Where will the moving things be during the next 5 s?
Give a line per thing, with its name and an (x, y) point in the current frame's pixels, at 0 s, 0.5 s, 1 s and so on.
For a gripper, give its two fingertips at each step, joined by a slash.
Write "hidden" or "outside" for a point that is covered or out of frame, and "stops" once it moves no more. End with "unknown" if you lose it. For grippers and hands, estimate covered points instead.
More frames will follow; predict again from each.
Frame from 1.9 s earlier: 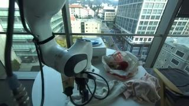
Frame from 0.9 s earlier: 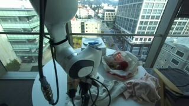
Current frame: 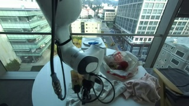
white towel: (97, 94) (98, 95) (100, 95) stops
gripper: (83, 104)/(82, 100) (89, 102)/(88, 101) (91, 101)/(91, 100) (92, 102)/(92, 103) (91, 80)/(89, 85) (98, 77)/(91, 79) (104, 90)/(96, 86) (103, 96)/(95, 90) (101, 97)/(93, 92) (106, 100)/(98, 93) (110, 104)/(103, 93)

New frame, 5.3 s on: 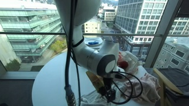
gripper: (109, 102)/(101, 91) outside/(101, 94) outside/(100, 97) outside/(101, 101) outside/(105, 105) (106, 99)/(105, 99) (103, 92)/(103, 92) (103, 91)/(103, 91) (102, 89)/(100, 89) (102, 81)/(96, 82) (94, 87)/(85, 84)

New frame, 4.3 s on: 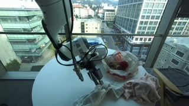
white towel: (100, 94) (100, 94) (100, 94) (100, 94) (100, 94) (100, 94) (99, 94) (97, 94) (97, 89) (96, 81) (91, 73)
gripper: (102, 85)/(98, 85) (97, 82)/(88, 81) (88, 99)/(78, 93) outside/(76, 98) outside/(80, 101) outside/(82, 103) outside/(83, 105) (82, 102)/(81, 100) (83, 89)/(81, 87) (89, 73)/(87, 71) (91, 55)/(89, 54)

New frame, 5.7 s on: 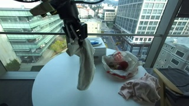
white towel: (84, 62) (92, 67) (89, 71) (85, 76) (81, 81) (78, 86) (78, 90) stops
gripper: (82, 45)/(80, 45) (87, 51)/(85, 51) (83, 57)/(81, 57) (65, 62)/(62, 62) (69, 66)/(66, 66) (79, 73)/(76, 72) (78, 80)/(75, 80) (79, 87)/(77, 87) (80, 89)/(74, 87) (82, 80)/(70, 77) (79, 68)/(66, 66)

